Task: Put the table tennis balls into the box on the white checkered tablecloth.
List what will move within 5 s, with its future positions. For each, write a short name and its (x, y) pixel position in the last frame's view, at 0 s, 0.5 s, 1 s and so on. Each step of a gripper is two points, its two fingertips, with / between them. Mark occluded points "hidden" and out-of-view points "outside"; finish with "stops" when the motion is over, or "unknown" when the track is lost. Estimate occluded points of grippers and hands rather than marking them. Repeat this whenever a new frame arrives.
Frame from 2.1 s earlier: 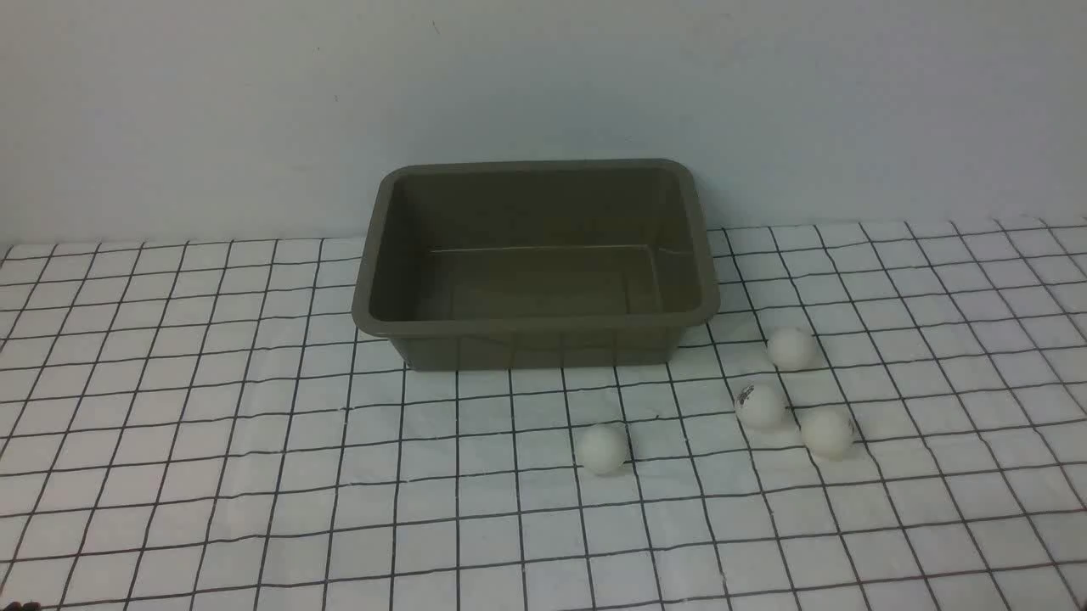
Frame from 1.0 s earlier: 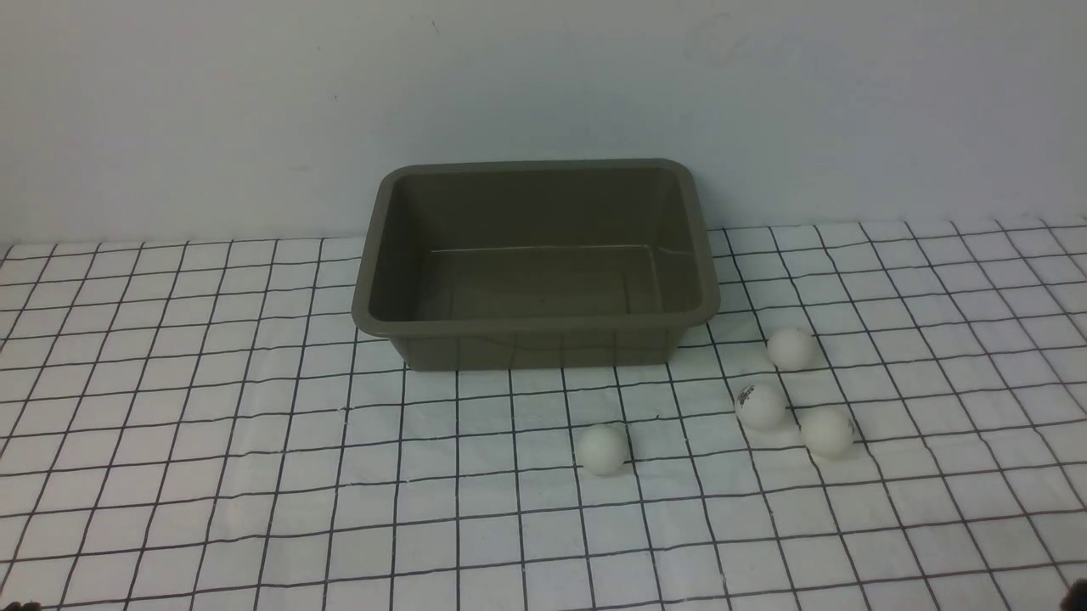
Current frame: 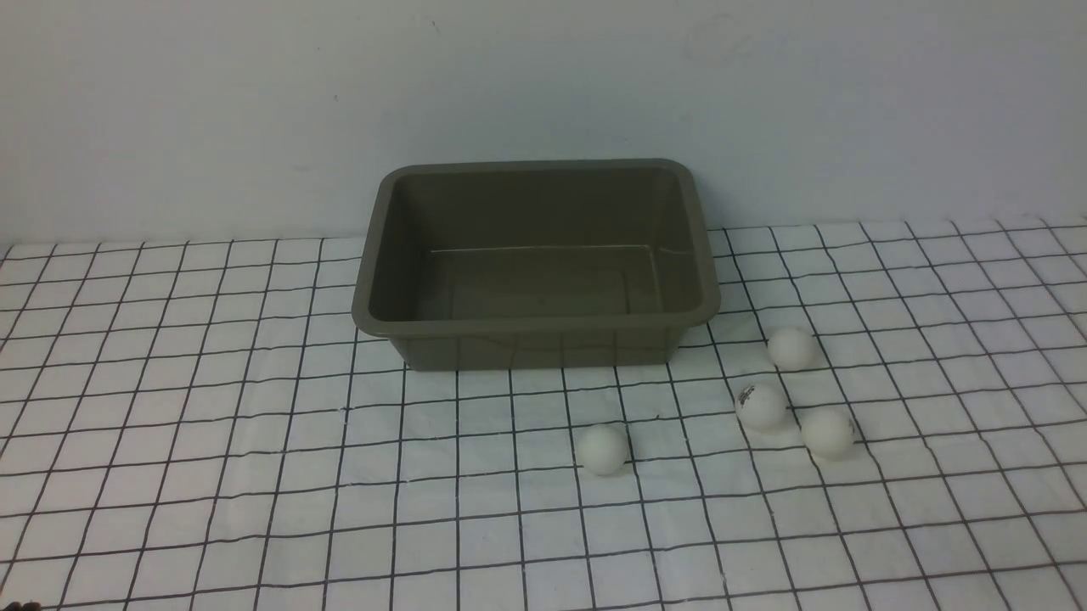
robot's right gripper: outside (1066, 411)/(1067, 411) (965, 290)/(965, 290) (924, 344)/(924, 344) (1048, 321)/(1048, 321) (944, 368)/(944, 368) (868, 373)/(869, 372) (846, 392)/(864, 384) (826, 389)/(872, 369) (820, 407)/(869, 385) (808, 440)/(855, 419)

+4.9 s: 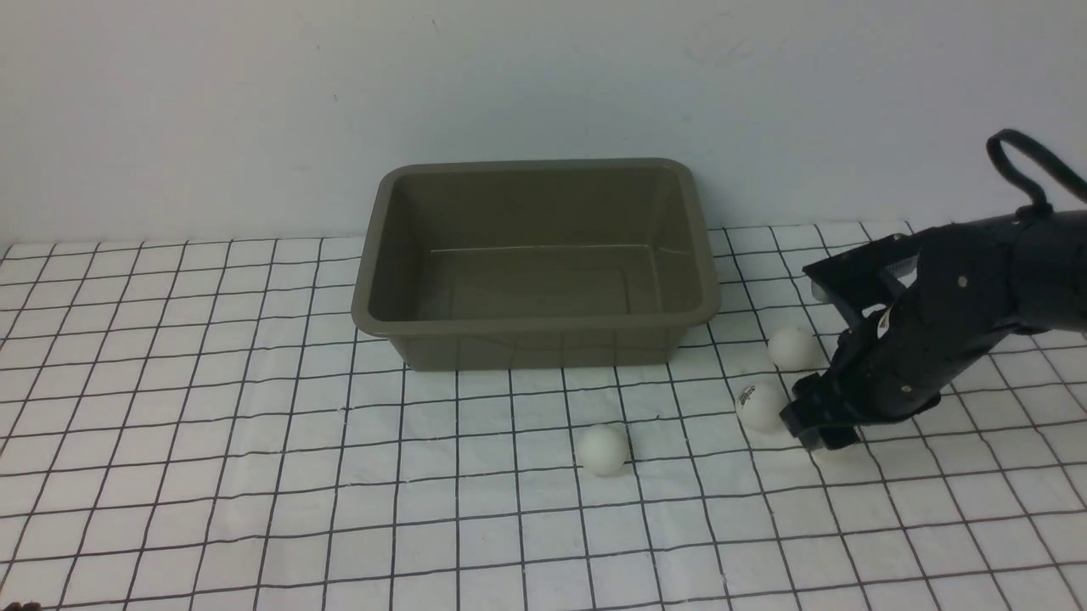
white table tennis ball: (827, 431) hidden hidden hidden (645, 292) (634, 260) (640, 260) (644, 273) (640, 279) stops
white table tennis ball: (790, 348) (790, 348) (790, 348) (790, 348) (790, 348) (790, 348) (790, 348) (790, 348) (789, 311) (787, 256) (750, 255)
robot's right gripper: (811, 435)/(858, 414) (811, 434)/(849, 417) (735, 267)/(775, 252) (617, 247)/(652, 232) (613, 245)/(654, 227) (764, 225)/(810, 204) (790, 294)/(835, 278) (774, 328)/(818, 313) (770, 357)/(811, 344) (777, 316)/(814, 303) (646, 239)/(682, 221)

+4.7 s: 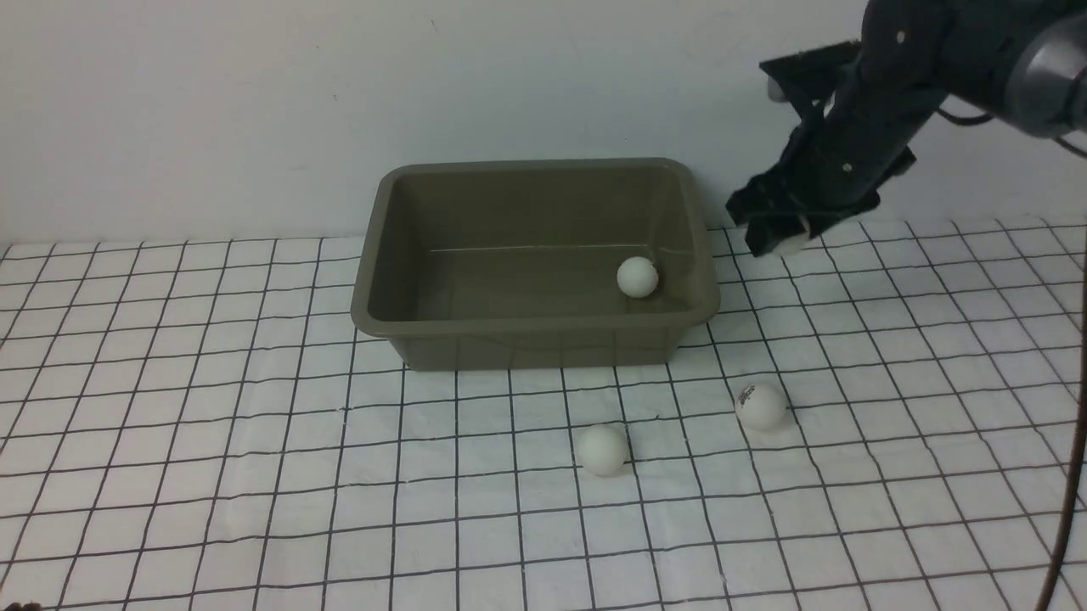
white table tennis ball: (786, 234) (726, 269) (666, 303) (648, 305) (645, 299) (641, 300) stops
robot's right gripper: (762, 254)/(801, 241) (615, 268)/(650, 249) (618, 254)/(658, 232) (690, 187)/(735, 165) (781, 368)/(826, 346) (747, 394)/(789, 373) (739, 419)/(779, 399) (748, 409)/(784, 391) (714, 287)/(754, 266) (595, 258)/(631, 238) (590, 256)/(628, 236)

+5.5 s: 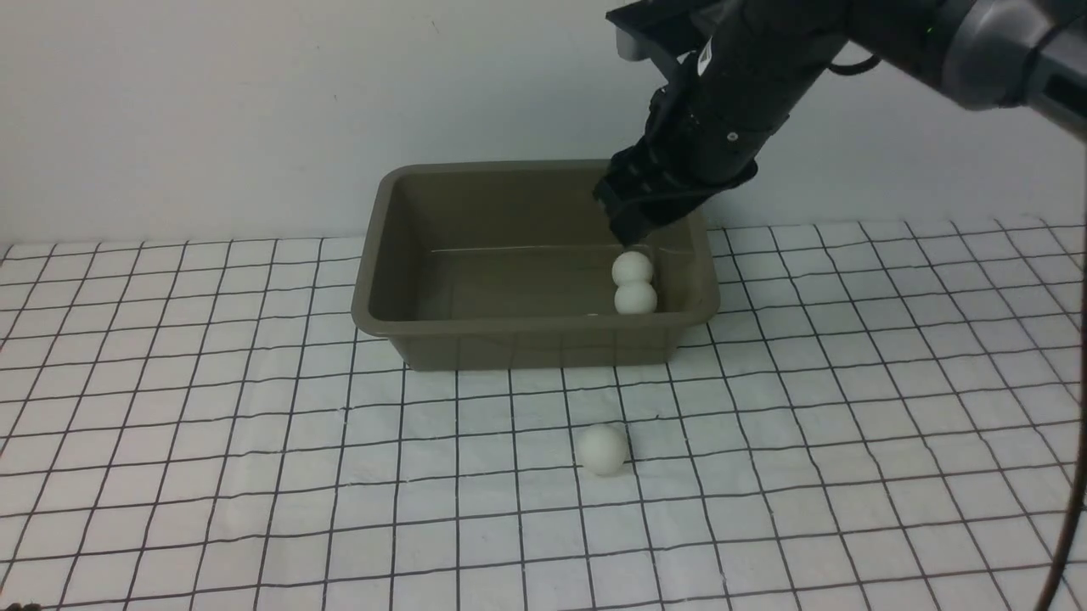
white table tennis ball: (593, 331) (567, 329) hidden hidden hidden (577, 329) (577, 329) (577, 329) hidden hidden hidden
robot's right gripper: (625, 233)/(666, 210) (603, 447)/(639, 418) (571, 435)/(603, 394) (576, 458)/(606, 418) (580, 468)/(608, 428) (585, 462)/(611, 421) (582, 459)/(609, 419) (580, 458)/(607, 417) (586, 470)/(611, 431) (581, 463)/(608, 426) (516, 305)/(549, 269)

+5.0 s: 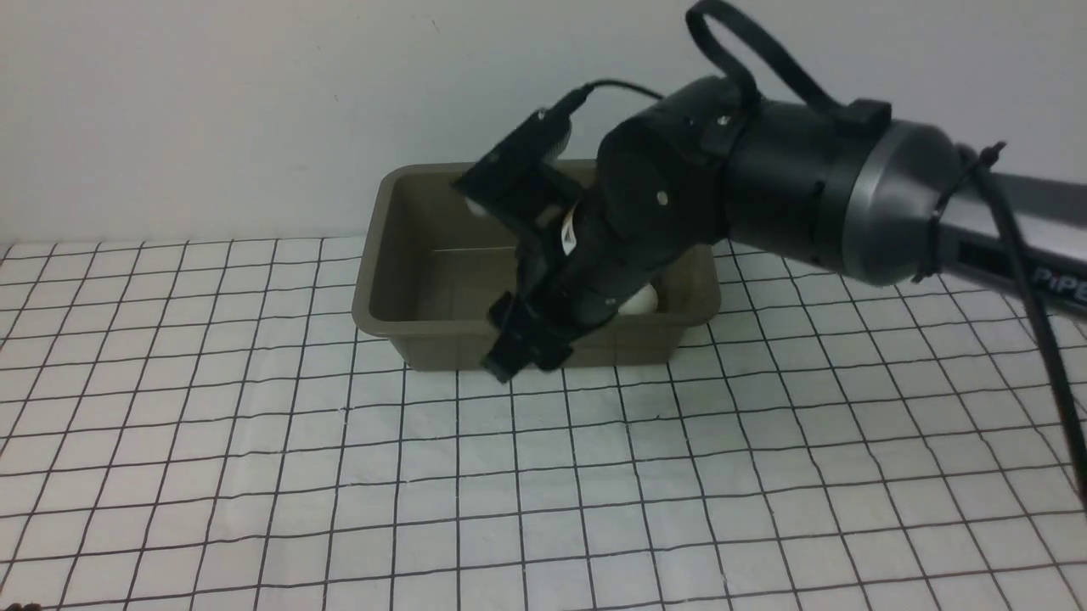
white table tennis ball: hidden (574, 328) (555, 328) (541, 329) (533, 331) (521, 329) (507, 331) (489, 331) stops
white table tennis ball: hidden hidden hidden (528, 246) (496, 249) (484, 246) (497, 253) (517, 252) stops
robot's right gripper: (516, 305)/(549, 269) (571, 265)/(600, 233) (561, 254)/(594, 219) (665, 15)/outside (1020, 142)/(1061, 119) outside outside outside outside outside outside

